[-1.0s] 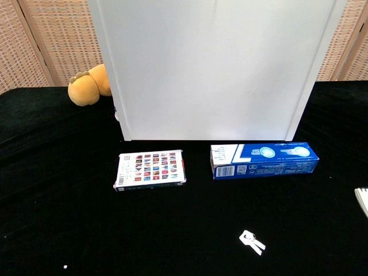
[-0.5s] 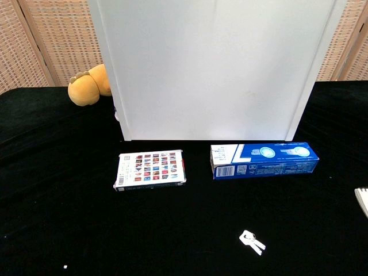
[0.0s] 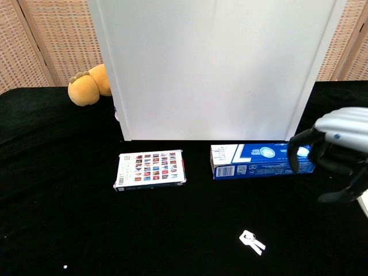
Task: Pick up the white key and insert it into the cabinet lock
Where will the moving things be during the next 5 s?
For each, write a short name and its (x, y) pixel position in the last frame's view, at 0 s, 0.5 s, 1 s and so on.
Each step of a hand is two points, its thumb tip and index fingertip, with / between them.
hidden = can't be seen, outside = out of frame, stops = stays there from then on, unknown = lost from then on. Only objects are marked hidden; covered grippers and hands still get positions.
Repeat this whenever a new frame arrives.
silver-white keys on a ring: (252, 242) (252, 242) (252, 242) (252, 242) (252, 242) (251, 241) (252, 223) (258, 178) (267, 90) (256, 13) (241, 1)
five-fingered robot hand: (320, 200)/(296, 171) (275, 229)/(262, 215) (262, 240)/(251, 230) (256, 243)/(247, 233) (253, 244)/(245, 236) (249, 240)/(245, 235) (252, 219)/(249, 215) (264, 173)/(261, 169) (276, 79)/(273, 75) (262, 1)/(258, 0) outside

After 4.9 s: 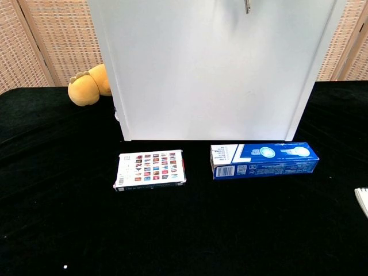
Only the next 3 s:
silver-white keys on a ring: (247, 1) (221, 2) (212, 3) (210, 5) (215, 5) (223, 5) (221, 11)
five-fingered robot hand: outside outside outside outside (219, 0)/(215, 0) (229, 0)/(222, 0) outside

